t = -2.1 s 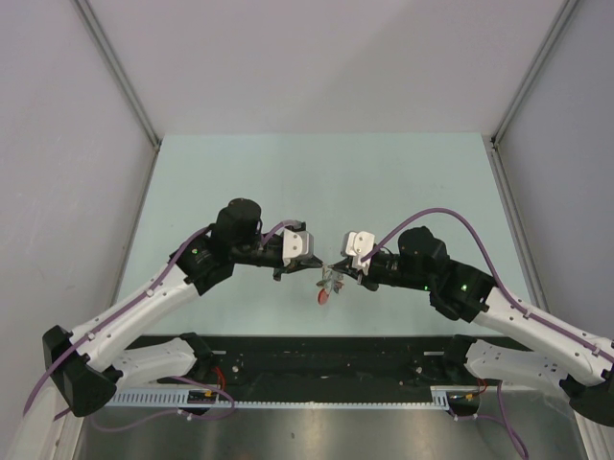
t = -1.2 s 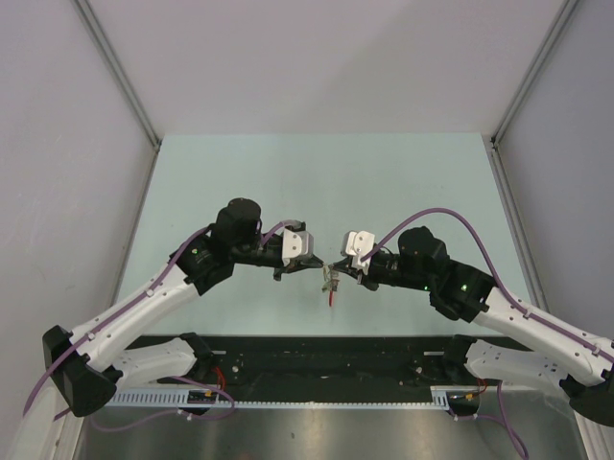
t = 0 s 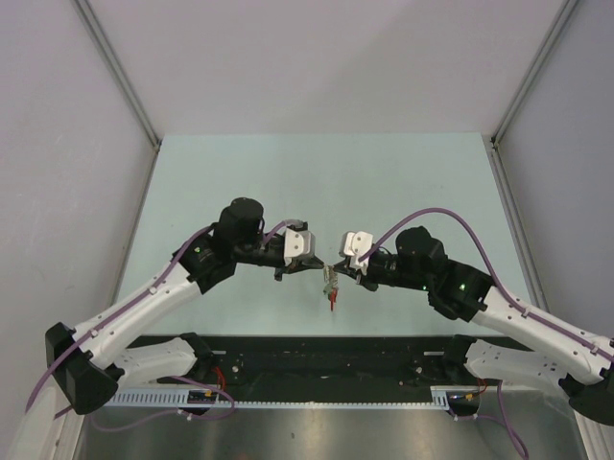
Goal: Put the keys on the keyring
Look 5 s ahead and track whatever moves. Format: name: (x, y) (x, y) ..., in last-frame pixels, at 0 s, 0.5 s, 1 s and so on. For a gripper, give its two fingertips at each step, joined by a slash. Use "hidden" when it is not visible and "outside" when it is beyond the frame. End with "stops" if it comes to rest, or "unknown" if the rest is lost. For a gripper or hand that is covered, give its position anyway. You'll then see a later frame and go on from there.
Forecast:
key with yellow tag: (326, 273) (328, 278) (329, 279) (333, 270) (334, 265) (316, 261) (284, 234) (270, 222) (276, 223) (299, 236) (328, 254)
metal keyring holder with red handle and tagged keys: (332, 287) (333, 290) (333, 291) (328, 296) (336, 288) (344, 264) (336, 235) (323, 252) (326, 265) stops
robot's left gripper: (324, 267)/(324, 267) (326, 272)/(326, 272) (327, 273)/(327, 273) (330, 275)/(330, 275) (328, 269)/(328, 269) (319, 254)/(319, 254) (280, 223)/(280, 223) (262, 211)/(262, 211) (269, 214)/(269, 214) (298, 226)/(298, 226) (324, 249)/(324, 249)
robot's right gripper: (333, 267)/(333, 267) (334, 270)/(334, 270) (334, 273)/(334, 273) (330, 275)/(330, 275) (338, 268)/(338, 268) (348, 247)/(348, 247) (347, 201)/(347, 201) (313, 259)/(313, 259) (322, 299)/(325, 292) (335, 249)/(347, 233) (343, 251)/(349, 234)

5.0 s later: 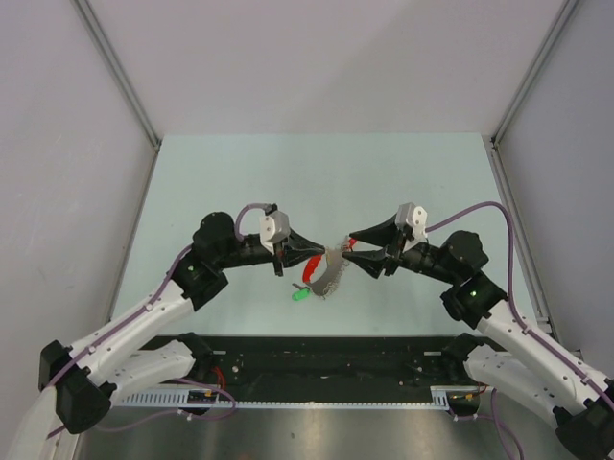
key with yellow tag: (329, 255) (333, 257) (335, 259) (337, 262) (338, 264) (334, 262) (333, 268) (333, 268) (334, 272) (335, 268) (337, 262)
robot's left gripper: (324, 249)/(324, 249) (330, 255)/(330, 255) (334, 257)/(334, 257) (336, 259)/(336, 259) (336, 261)/(336, 261) (330, 260)/(331, 267) (327, 255)/(327, 261) (331, 258)/(332, 261) (335, 265)/(335, 265) (332, 267)/(332, 267) (334, 260)/(334, 260)
robot's right gripper: (343, 251)/(349, 234) (341, 255)/(342, 250) (340, 256)/(340, 254) (339, 258)/(339, 257) (338, 258)/(338, 258) (338, 254)/(338, 254) (336, 261)/(336, 261) (336, 263)/(336, 263) (335, 263)/(335, 263) (344, 255)/(346, 247) (341, 261)/(342, 254)

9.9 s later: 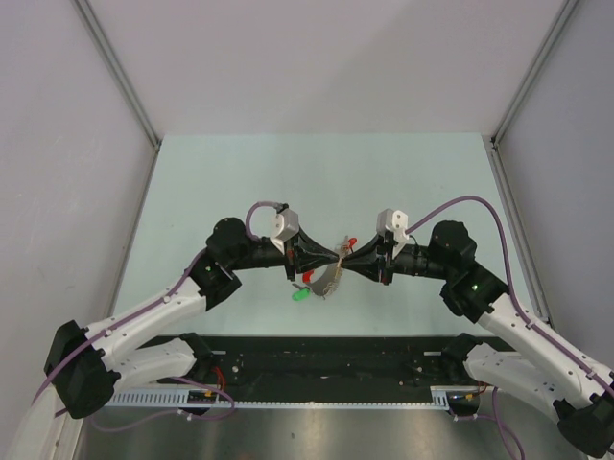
key with yellow tag: (339, 266) (338, 268) (343, 263) (353, 256) (362, 252) (372, 246) (383, 239) (389, 235) stops
robot's left gripper: (339, 258)/(339, 258) (339, 258)/(339, 258) (331, 246)/(334, 255) (313, 240)/(327, 255) (315, 270)/(328, 285) (323, 280)/(329, 297) (324, 288)/(326, 303) (308, 296)/(311, 306) (318, 281)/(323, 291) (319, 287)/(322, 295) (320, 293)/(320, 293)
robot's right gripper: (341, 263)/(341, 260) (341, 260)/(341, 260) (346, 254)/(346, 254) (357, 248)/(357, 248) (365, 247)/(365, 247) (383, 236)/(383, 236) (393, 231)/(393, 231) stops

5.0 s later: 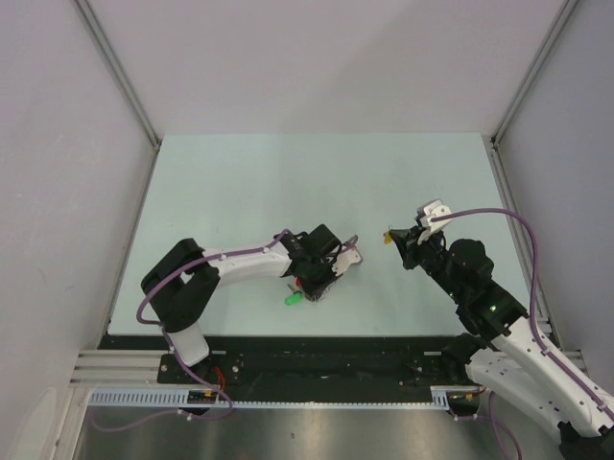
metal keyring holder with red handle and tagged keys: (323, 270) (330, 258) (329, 262) stops
robot's left gripper: (320, 293)/(320, 293) (324, 269)/(324, 269) (320, 282)/(320, 282) (321, 284)/(325, 289) (319, 277)/(327, 288) (325, 285)/(333, 295) (330, 291)/(334, 296) (327, 291)/(331, 295) (328, 280)/(332, 284) (318, 281)/(322, 284) (317, 285)/(321, 289)

